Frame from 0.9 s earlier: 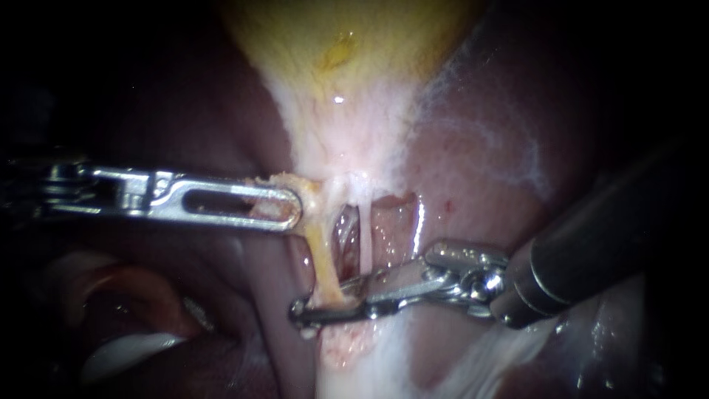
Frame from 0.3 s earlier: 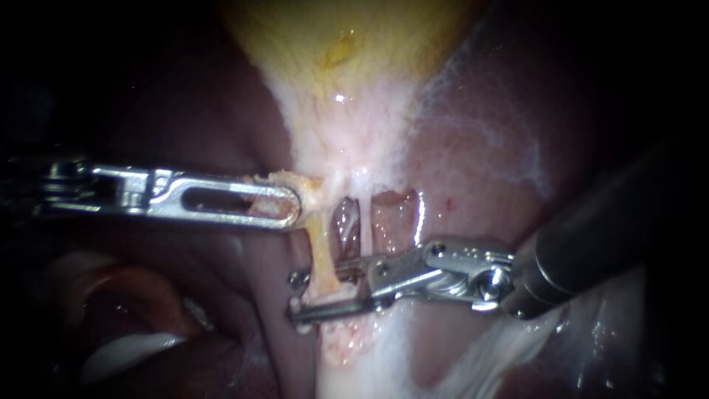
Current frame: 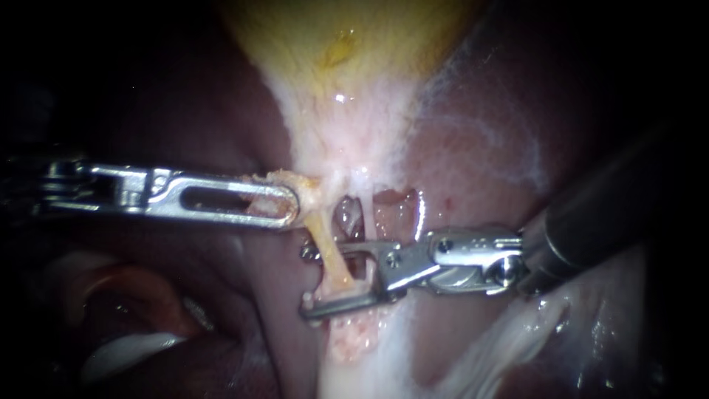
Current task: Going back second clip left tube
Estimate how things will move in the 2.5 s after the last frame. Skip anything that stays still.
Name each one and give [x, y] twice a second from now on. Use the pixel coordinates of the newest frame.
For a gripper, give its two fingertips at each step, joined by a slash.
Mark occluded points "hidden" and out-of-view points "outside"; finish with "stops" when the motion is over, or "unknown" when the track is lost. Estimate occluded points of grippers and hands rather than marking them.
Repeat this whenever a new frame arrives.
left gripper: [298, 207]/[294, 199] [297, 207]/[292, 199] [297, 207]/[292, 199] [297, 207]/[292, 199] [307, 206]/[302, 198] [328, 204]/[322, 196]
right gripper: [304, 252]/[304, 314] [348, 262]/[339, 326] [374, 233]/[377, 300] [421, 203]/[424, 273] [439, 194]/[443, 263] [440, 196]/[445, 264]

